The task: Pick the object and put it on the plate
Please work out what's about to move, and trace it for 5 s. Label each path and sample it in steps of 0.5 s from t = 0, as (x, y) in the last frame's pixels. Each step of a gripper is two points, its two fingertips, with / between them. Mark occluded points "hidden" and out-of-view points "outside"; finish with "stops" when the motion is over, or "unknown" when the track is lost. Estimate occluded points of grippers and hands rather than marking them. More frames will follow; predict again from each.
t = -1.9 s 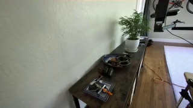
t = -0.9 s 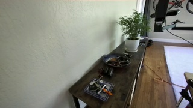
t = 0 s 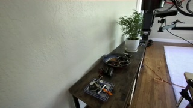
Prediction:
gripper: (147, 35)/(144, 39) (137, 43)/(132, 48) (135, 45)/(129, 51) (135, 46)/(129, 52) (128, 50)/(121, 56) (121, 55)/(112, 60) (116, 57)/(108, 62) (116, 58)/(108, 62) (113, 62)/(105, 66) (108, 64)/(100, 69) (104, 65)/(96, 70)

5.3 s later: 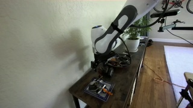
brown sunglasses: (102, 71) (102, 71) (100, 69) (98, 67) (98, 61) (104, 56) (109, 54) (112, 55) (113, 57) (113, 59) (113, 60)
gripper: (104, 67)/(96, 71) (103, 68)/(96, 72) (102, 70)/(98, 73) (98, 67)/(95, 69) (99, 61)/(95, 63) (105, 55)/(102, 57) (111, 53)/(108, 55) (114, 55)/(110, 56) (115, 57)/(111, 58) (114, 58)/(111, 60) (115, 57)/(109, 60)

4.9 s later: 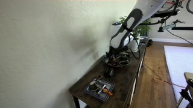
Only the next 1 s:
gripper: (115, 58)/(110, 60) (114, 57)/(107, 60) (115, 54)/(107, 56)

